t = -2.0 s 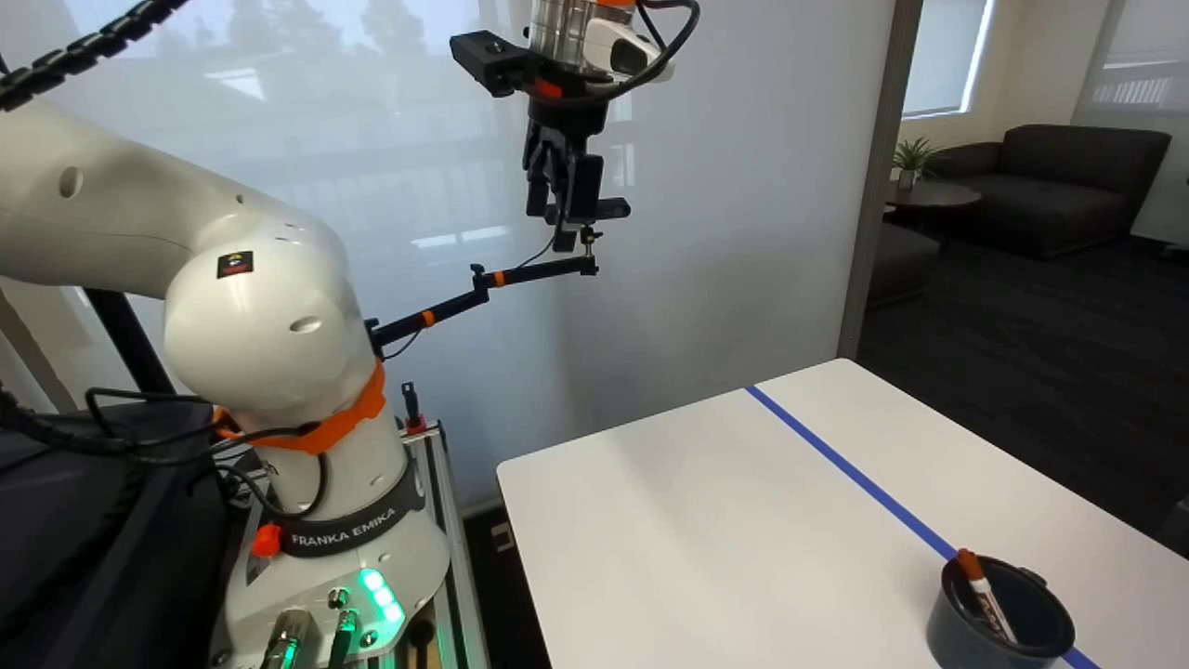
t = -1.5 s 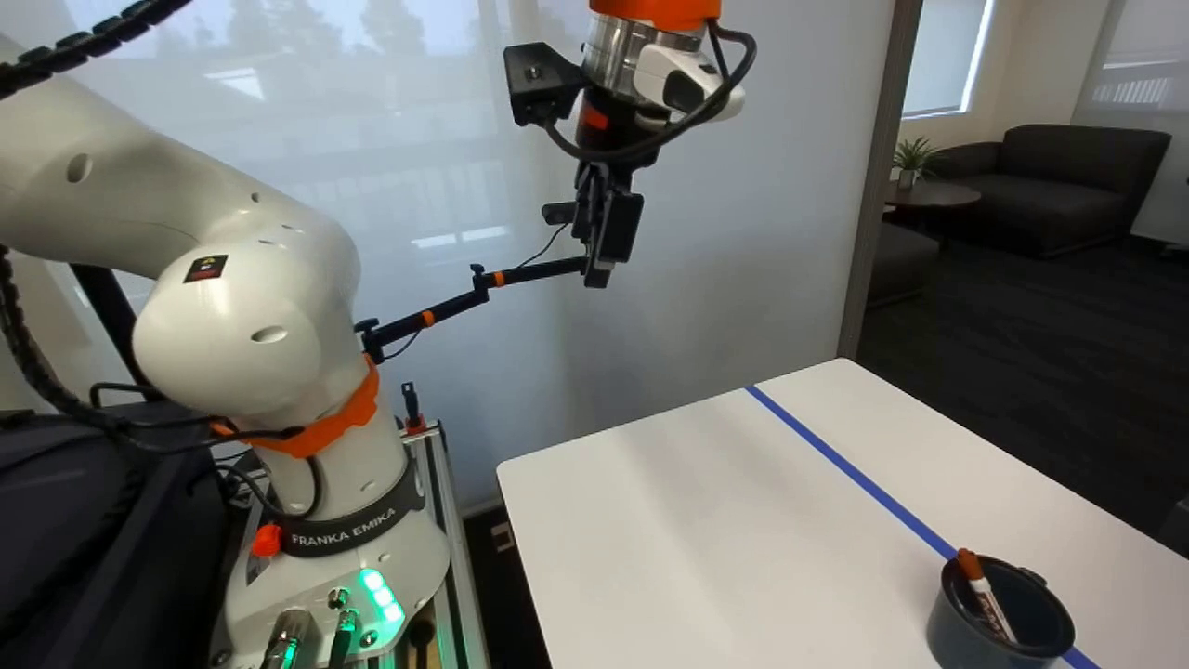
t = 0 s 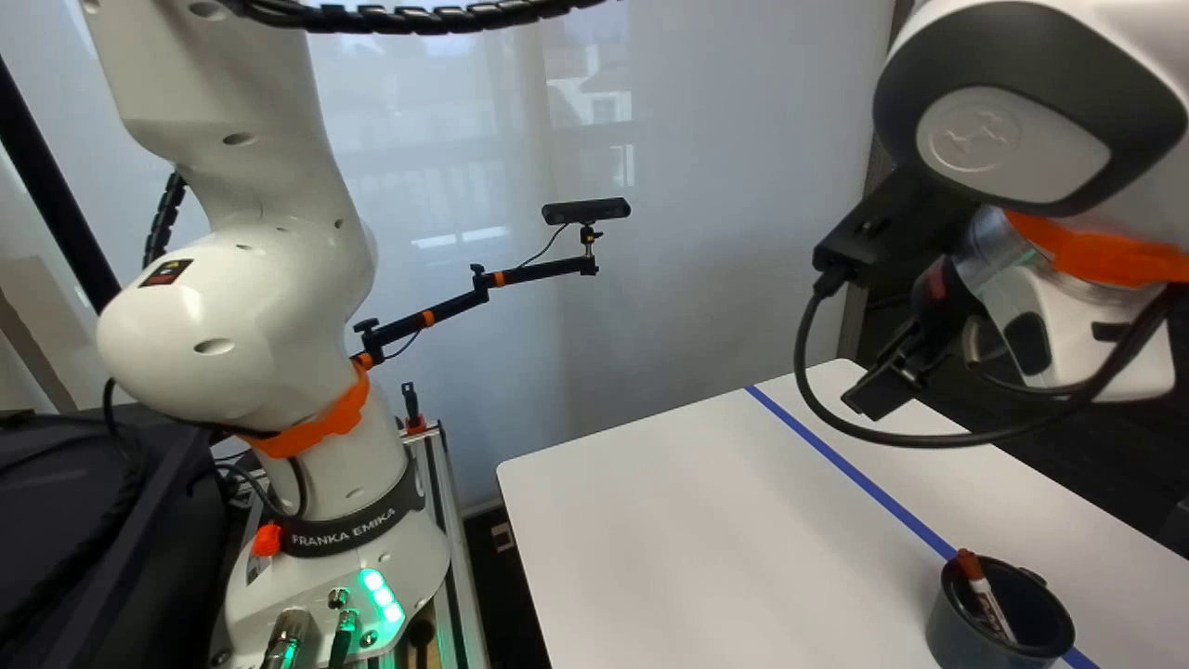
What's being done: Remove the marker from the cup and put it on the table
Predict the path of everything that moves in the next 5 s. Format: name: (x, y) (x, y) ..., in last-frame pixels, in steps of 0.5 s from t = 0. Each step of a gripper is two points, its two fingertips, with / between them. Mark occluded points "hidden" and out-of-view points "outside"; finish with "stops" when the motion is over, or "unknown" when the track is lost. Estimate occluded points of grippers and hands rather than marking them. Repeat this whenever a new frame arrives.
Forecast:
gripper: (849, 405)/(895, 346) (901, 444)/(958, 391) (917, 455)/(982, 414) (920, 498)/(992, 467) (913, 566)/(988, 536) (943, 593)/(1019, 561) (983, 606)/(1060, 570) (972, 591)/(1042, 555) (974, 591)/(1044, 556) (965, 601)/(1035, 566) (965, 615)/(1020, 589)

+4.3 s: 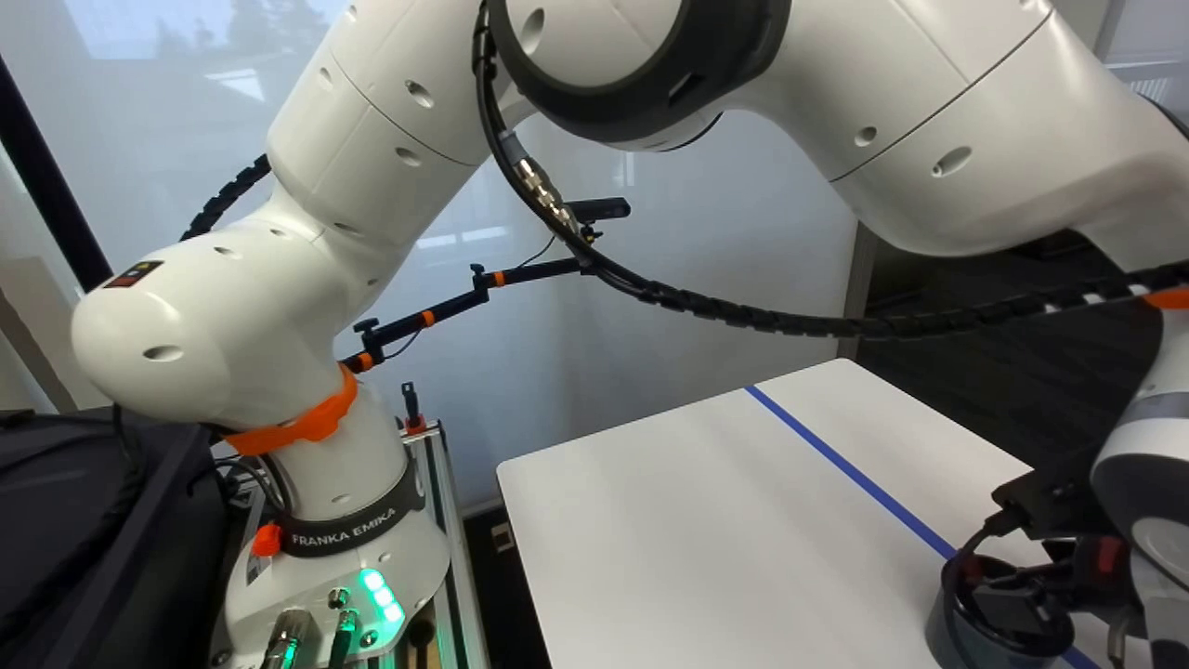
orange-capped marker: (990, 600) (986, 602) (985, 602) (983, 600) (983, 602) (984, 601) (1004, 586) (1011, 535) (945, 444) (897, 427) (873, 471)
dark blue cup: (999, 619) (999, 619) (999, 619) (996, 619) (996, 621) (999, 621) (1008, 621) (1022, 623) stops
gripper: (972, 593)/(1042, 557) (959, 615)/(1027, 582) (983, 603)/(1010, 591) (968, 586)/(993, 573) (958, 595)/(987, 579) (962, 602)/(982, 591) (975, 591)/(989, 582) (1014, 521)/(1028, 512) (947, 398)/(955, 391) (875, 427)/(881, 422) (861, 475)/(866, 470)

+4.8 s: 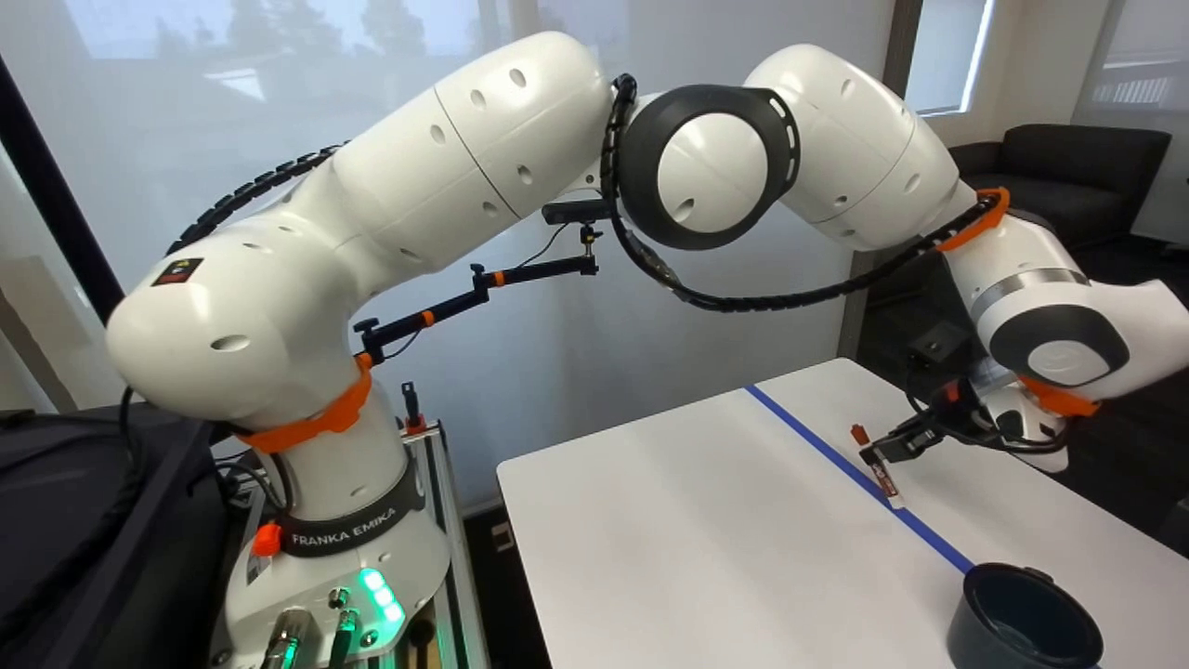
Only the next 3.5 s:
orange-capped marker: (879, 466) (865, 477) (852, 488) (840, 498) stops
gripper: (864, 462)/(869, 457) (853, 476)/(857, 471) (831, 485)/(834, 480) (833, 493)/(842, 479) (874, 456)/(887, 431) (910, 403)/(921, 376) (921, 349)/(920, 317) (907, 333)/(891, 298)

